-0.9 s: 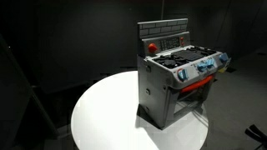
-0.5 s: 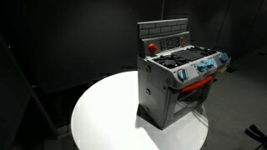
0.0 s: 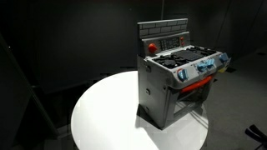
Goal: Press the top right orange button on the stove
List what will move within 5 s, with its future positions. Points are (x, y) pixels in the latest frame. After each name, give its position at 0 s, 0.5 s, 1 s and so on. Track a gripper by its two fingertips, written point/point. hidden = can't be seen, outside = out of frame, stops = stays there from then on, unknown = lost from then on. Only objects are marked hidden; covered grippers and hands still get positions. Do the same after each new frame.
black robot gripper: outside (243, 30)/(248, 27) (224, 35)/(231, 31) (208, 38)/(216, 33) (197, 39)/(206, 35) (191, 40)/(201, 36) (188, 40)/(197, 36) (185, 40)/(195, 37) (183, 41)/(193, 37) (183, 41)/(193, 37) (189, 40)/(199, 36)

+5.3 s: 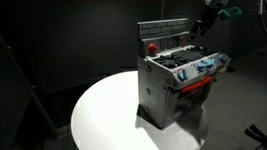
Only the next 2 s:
black robot gripper: (192, 39)/(202, 35) (208, 40)/(218, 37) (225, 38)/(235, 36) (243, 37)/(252, 34) (258, 35)/(265, 33)

